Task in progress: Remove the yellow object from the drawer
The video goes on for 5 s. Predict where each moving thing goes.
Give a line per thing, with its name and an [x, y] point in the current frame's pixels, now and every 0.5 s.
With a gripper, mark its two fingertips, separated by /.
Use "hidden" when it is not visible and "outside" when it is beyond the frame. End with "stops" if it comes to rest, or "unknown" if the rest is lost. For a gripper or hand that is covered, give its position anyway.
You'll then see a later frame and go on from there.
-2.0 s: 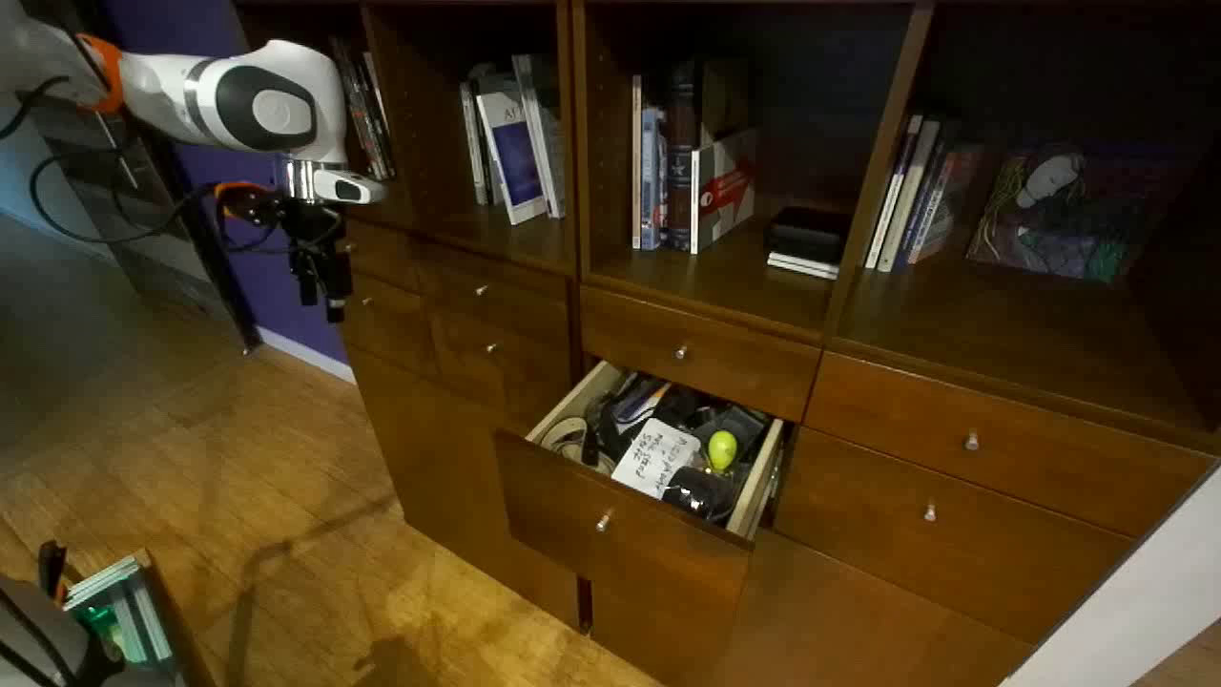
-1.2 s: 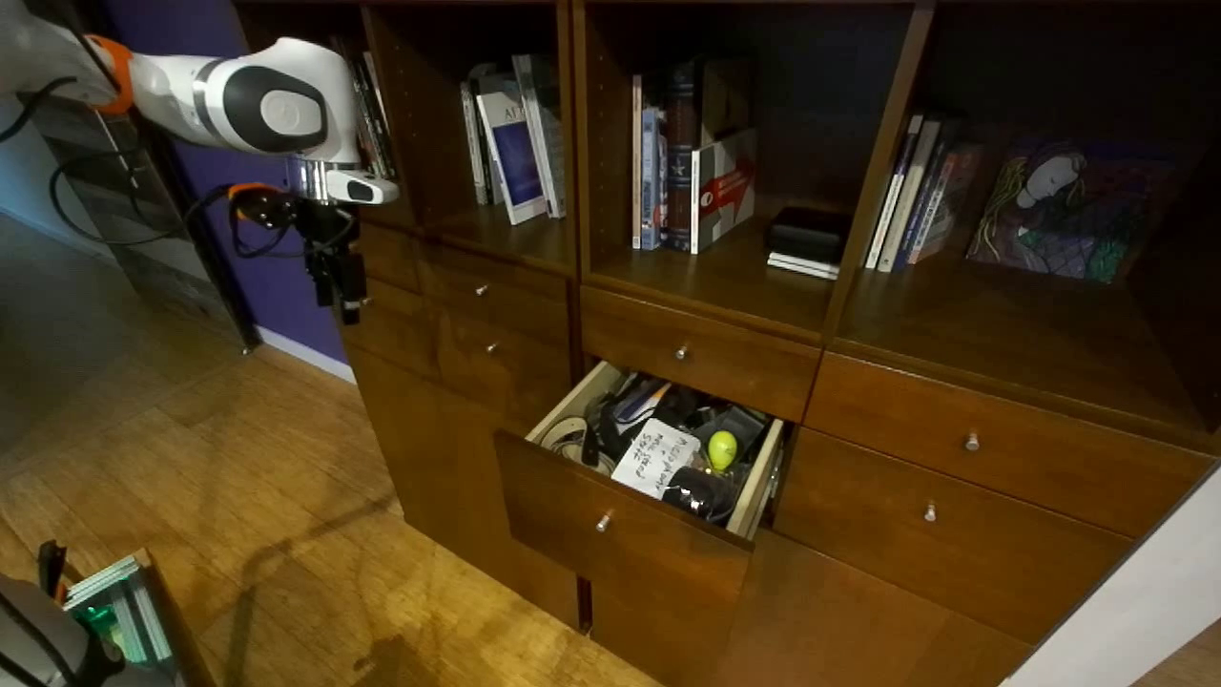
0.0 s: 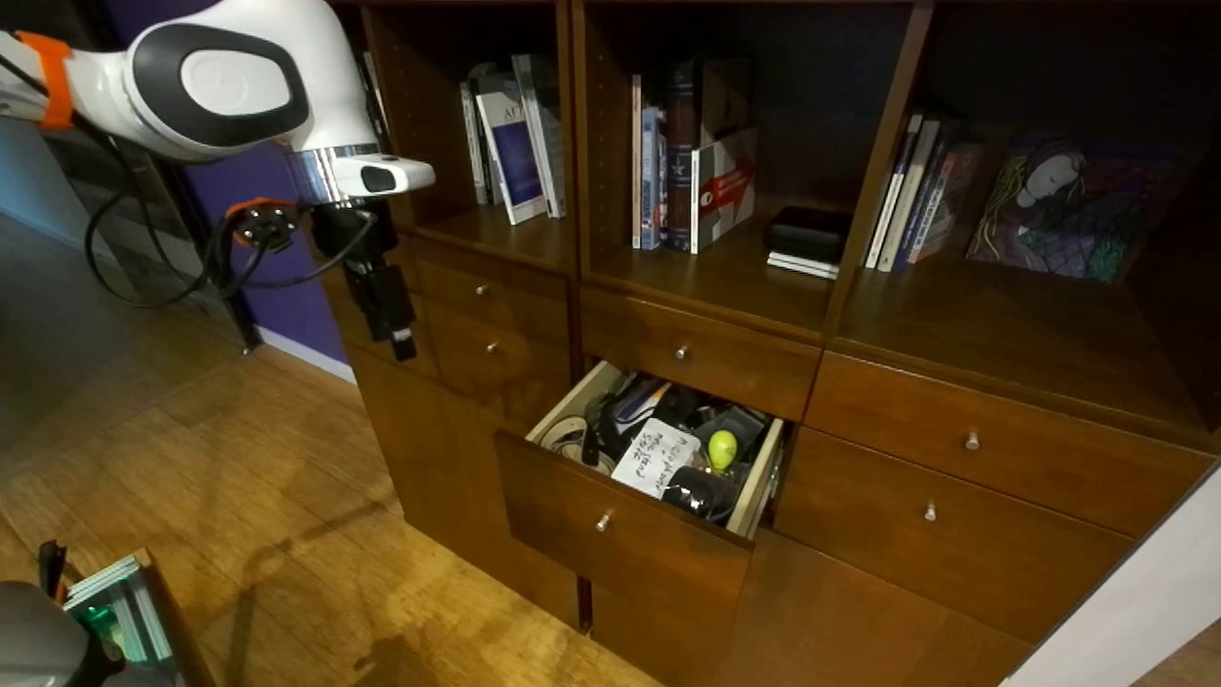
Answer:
gripper: [408, 357]/[386, 340] [444, 371]/[422, 349] [568, 420]/[521, 391] [657, 438]/[598, 411] [685, 448]/[629, 418] [685, 445]/[629, 415] [702, 444]/[644, 417] [723, 455]/[663, 429] [734, 451]/[677, 426] [736, 450]/[696, 434] [735, 455]/[702, 442]

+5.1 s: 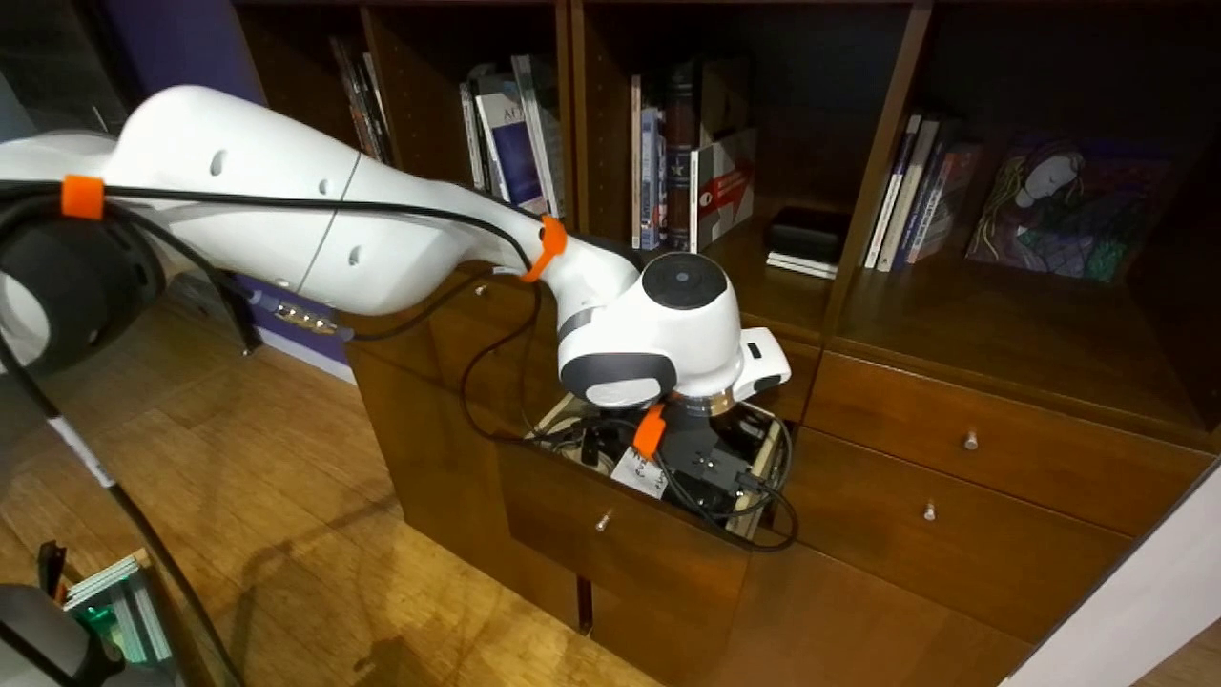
gripper: [733, 456]/[705, 444] [735, 456]/[709, 445] [737, 429]/[709, 421] [687, 409]/[656, 404] [663, 344]/[631, 345] [685, 257]/[652, 259] [711, 259]/[682, 262] [726, 274]/[698, 279] [723, 266]/[697, 273] [730, 261]/[688, 274] [748, 265]/[690, 279]

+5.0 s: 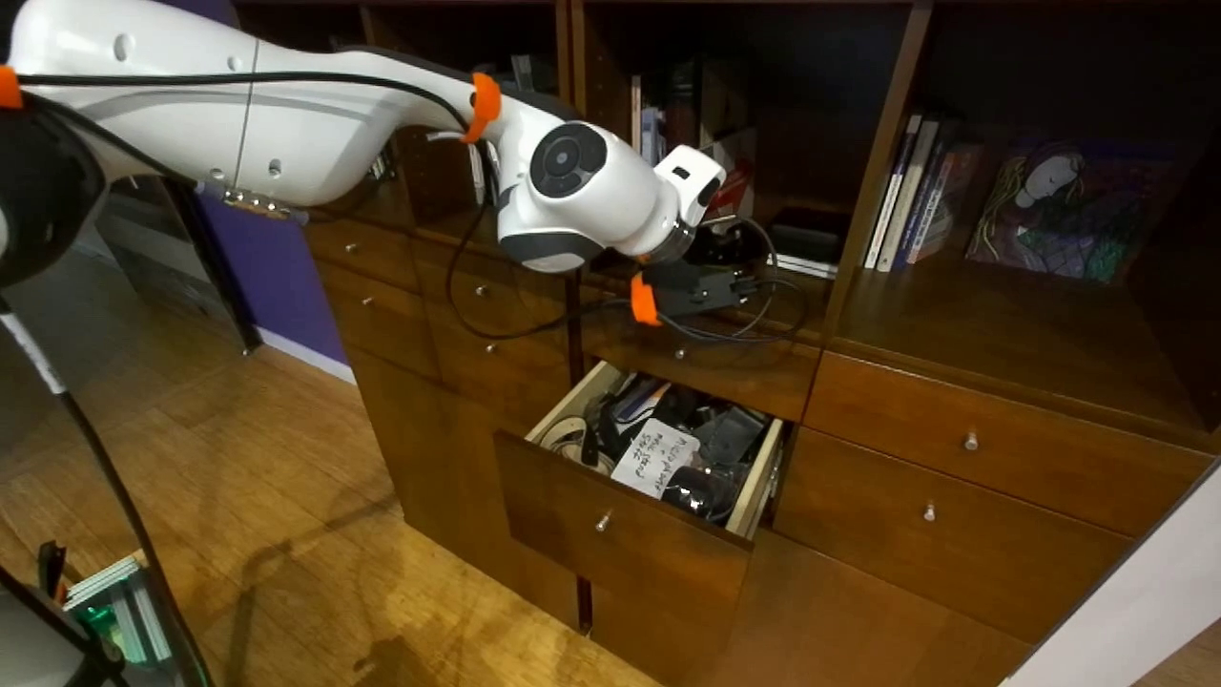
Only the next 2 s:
gripper: [748, 265]/[690, 279] [759, 295]/[698, 294] [732, 316]/[671, 298] [692, 336]/[633, 306] [678, 369]/[621, 336]

